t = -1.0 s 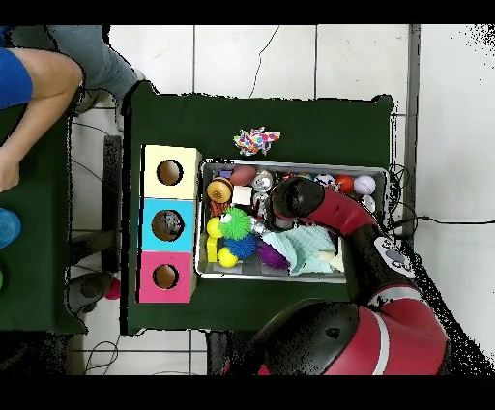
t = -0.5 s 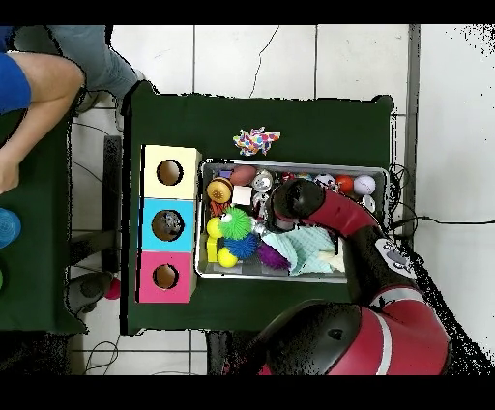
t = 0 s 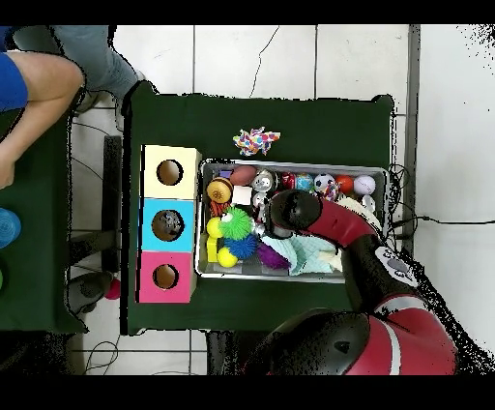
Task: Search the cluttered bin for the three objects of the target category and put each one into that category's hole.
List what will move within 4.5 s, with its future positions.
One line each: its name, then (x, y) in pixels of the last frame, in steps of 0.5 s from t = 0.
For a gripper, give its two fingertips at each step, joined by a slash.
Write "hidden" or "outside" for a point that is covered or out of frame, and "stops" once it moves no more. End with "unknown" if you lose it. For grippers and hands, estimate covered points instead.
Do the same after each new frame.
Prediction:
green spiky ball: (235, 223) (241, 219) stops
purple fuzzy object: (273, 255) (272, 258) (272, 258) (271, 260) (268, 263) (265, 264) (264, 264) (264, 264) (268, 263) (270, 261)
clear plastic bottle: (261, 231) (262, 234) (262, 234) (261, 240) (260, 246) (258, 250) stops
gripper: (260, 217)/(272, 219) (269, 221)/(269, 221) (269, 221)/(269, 221) (271, 229)/(271, 229) (275, 244)/(275, 244) (271, 252)/(271, 252) (267, 251)/(267, 251) (267, 251)/(267, 251) (269, 256)/(269, 256) (273, 266)/(273, 266)

